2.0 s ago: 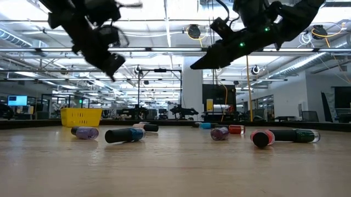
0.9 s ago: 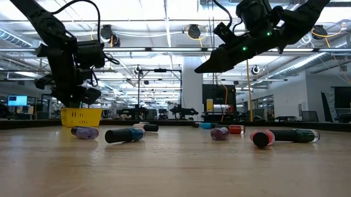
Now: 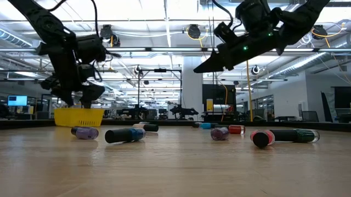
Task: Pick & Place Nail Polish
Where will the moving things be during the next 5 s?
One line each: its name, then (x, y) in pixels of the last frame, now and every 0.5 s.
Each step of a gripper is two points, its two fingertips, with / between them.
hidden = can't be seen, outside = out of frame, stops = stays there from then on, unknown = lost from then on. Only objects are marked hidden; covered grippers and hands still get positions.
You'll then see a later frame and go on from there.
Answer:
robot's left gripper: (75, 106)/(91, 110) (93, 86)/(106, 86) (96, 79)/(109, 78) (105, 88)/(117, 82) (103, 110)/(108, 109) (81, 117)/(81, 117) (66, 116)/(66, 116) (61, 110)/(61, 110) (61, 105)/(61, 105) (87, 82)/(88, 82) (109, 71)/(113, 70)
robot's right gripper: (194, 70)/(197, 70) (195, 72)/(197, 72) (195, 72)/(198, 72) (195, 72)/(198, 72) (195, 72)/(198, 72) (196, 73)/(199, 73) (197, 74)/(199, 74) (197, 74)/(199, 74) (197, 74)/(199, 74) (211, 103)/(214, 102) (210, 125)/(211, 123)

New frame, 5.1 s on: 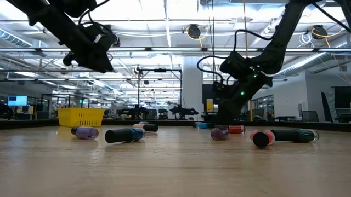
light blue nail polish bottle: (206, 125) (204, 125) (204, 125) (203, 125) (200, 121) (192, 101) (197, 75) (206, 45) hidden hidden hidden
robot's left gripper: (108, 73)/(114, 71) (105, 83)/(116, 82) (108, 84)/(119, 83) (111, 83)/(122, 81) (114, 83)/(124, 80) stops
robot's right gripper: (209, 126)/(210, 124) (210, 130)/(210, 129) (206, 127)/(207, 127) (206, 127)/(208, 126) (206, 127)/(207, 126) (192, 102)/(193, 101) (201, 85)/(201, 85) outside outside outside outside

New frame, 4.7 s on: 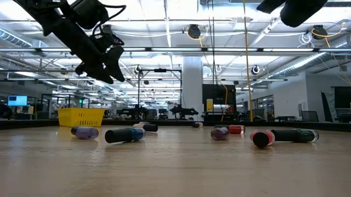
light blue nail polish bottle: hidden hidden hidden hidden (191, 79) (189, 74) (188, 71) (188, 71) (188, 71) (186, 72) (175, 80)
robot's left gripper: (115, 84)/(125, 81) (115, 84)/(125, 81) (115, 84)/(125, 81) (125, 78)/(134, 72) (157, 76)/(164, 64) (171, 75)/(177, 61) (185, 74)/(192, 61) (185, 76)/(191, 64) (186, 72)/(188, 69) (185, 73)/(187, 71) (173, 81)/(174, 79)
robot's right gripper: outside outside outside (193, 64)/(191, 65) (197, 83)/(197, 81) (192, 74)/(192, 72) (192, 74)/(192, 72) (192, 74)/(192, 72) (192, 74)/(192, 72) (192, 76)/(194, 72) (194, 85)/(200, 78)

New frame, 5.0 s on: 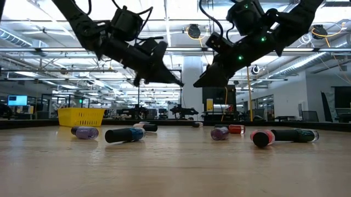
light blue nail polish bottle: (175, 80) (127, 71) (96, 81) (81, 94) (76, 102) (76, 103) hidden hidden hidden hidden hidden
robot's left gripper: (173, 81)/(174, 79) (125, 72)/(127, 72) (91, 82)/(94, 83) (73, 94)/(76, 95) (73, 99)/(76, 100) (71, 100)/(79, 102) (68, 99)/(82, 103) (97, 101)/(107, 102) (119, 63)/(122, 58) (114, 48)/(113, 37) (114, 48)/(113, 38)
robot's right gripper: (194, 85)/(200, 78) (194, 86)/(199, 82) (194, 88)/(199, 84) (194, 88)/(199, 84) (194, 88)/(199, 84) (195, 89)/(199, 85) (195, 89)/(199, 85) (194, 87)/(199, 83) (200, 93)/(204, 87) (195, 89)/(199, 86) (215, 94)/(212, 98)

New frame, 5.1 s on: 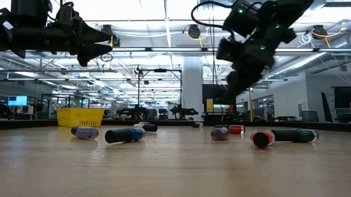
red nail polish bottle: (230, 129) (230, 129) (230, 129) (230, 129) (230, 129) (231, 129) (214, 95) (201, 76) stops
robot's left gripper: (114, 48)/(113, 38) (114, 48)/(113, 38) (114, 48)/(113, 38) (114, 48)/(113, 37) (114, 48)/(113, 37) (114, 48)/(113, 38) (114, 48)/(113, 37) (114, 47)/(112, 35) (114, 53)/(113, 39) (115, 59)/(116, 44) (140, 63)/(143, 49)
robot's right gripper: (226, 100)/(222, 104) (233, 115)/(232, 114) (233, 125)/(231, 124) (231, 130)/(229, 128) (233, 138)/(231, 135) (233, 138)/(232, 136) (214, 100)/(213, 100) (195, 72)/(195, 71) (197, 76)/(196, 74) stops

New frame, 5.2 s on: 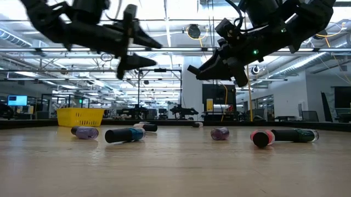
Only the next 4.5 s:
red nail polish bottle: (200, 73) (200, 73) (200, 72) (200, 70) (200, 72) (201, 73) (201, 73) (197, 69) (191, 61) (190, 49)
robot's left gripper: (160, 63)/(164, 47) (189, 74)/(195, 59) (190, 76)/(198, 62) (191, 75)/(199, 61) (207, 81)/(216, 67) (209, 80)/(219, 67) (208, 80)/(215, 71) (210, 78)/(212, 75) (203, 64)/(205, 62) (204, 50)/(205, 49)
robot's right gripper: (197, 77)/(197, 73) (197, 77)/(197, 73) (197, 75)/(197, 71) (196, 74)/(196, 70) (197, 75)/(197, 71) (197, 76)/(197, 72) (198, 76)/(198, 72) (197, 76)/(198, 70) (203, 67)/(205, 59) (220, 60)/(222, 56)

